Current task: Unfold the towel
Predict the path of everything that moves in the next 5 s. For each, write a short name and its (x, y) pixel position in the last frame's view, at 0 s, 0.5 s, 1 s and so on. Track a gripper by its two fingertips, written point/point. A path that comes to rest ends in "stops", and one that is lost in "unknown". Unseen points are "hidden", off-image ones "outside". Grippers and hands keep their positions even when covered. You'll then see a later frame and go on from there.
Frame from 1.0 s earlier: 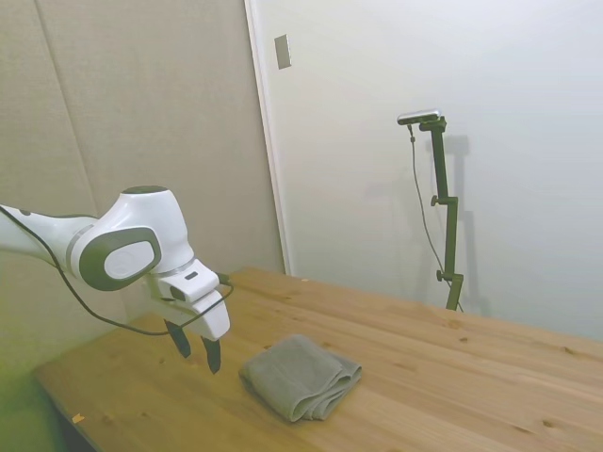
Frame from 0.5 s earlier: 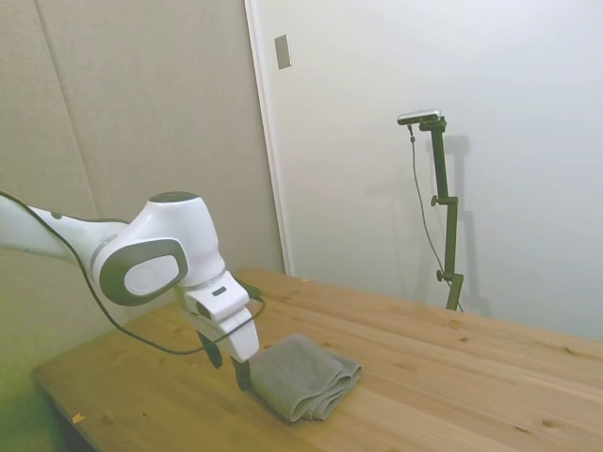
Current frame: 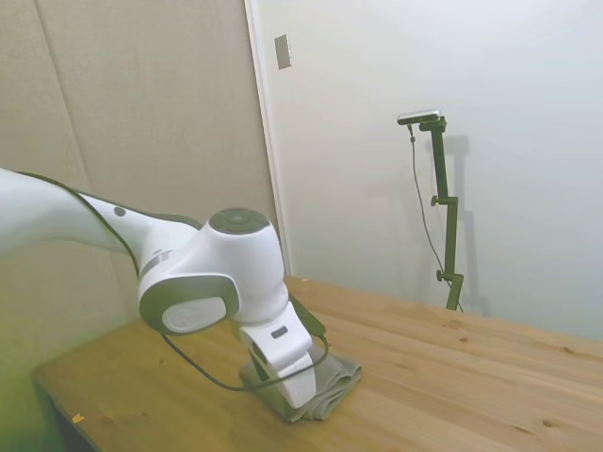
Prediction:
gray towel: (301, 377) (301, 377) (301, 377) (301, 377) (301, 377) (301, 377) (301, 378) (301, 378) (292, 364) (282, 354) (278, 358)
gripper: (292, 413)/(267, 379) (315, 423)/(290, 385) (307, 416)/(282, 380) (299, 414)/(274, 379) (299, 415)/(274, 379) (294, 408)/(277, 385) (288, 400)/(283, 392) (290, 373)/(290, 373) (258, 318)/(258, 318) (233, 302)/(233, 302) (219, 306)/(219, 306)

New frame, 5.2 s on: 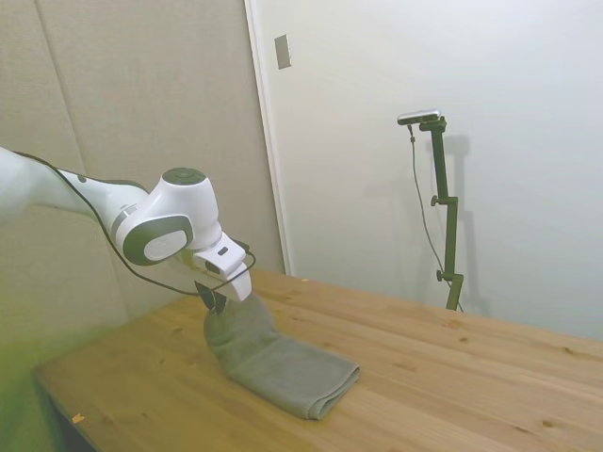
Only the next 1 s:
gripper: (219, 309)/(215, 307) (222, 313)/(208, 305) (226, 327)/(206, 316)

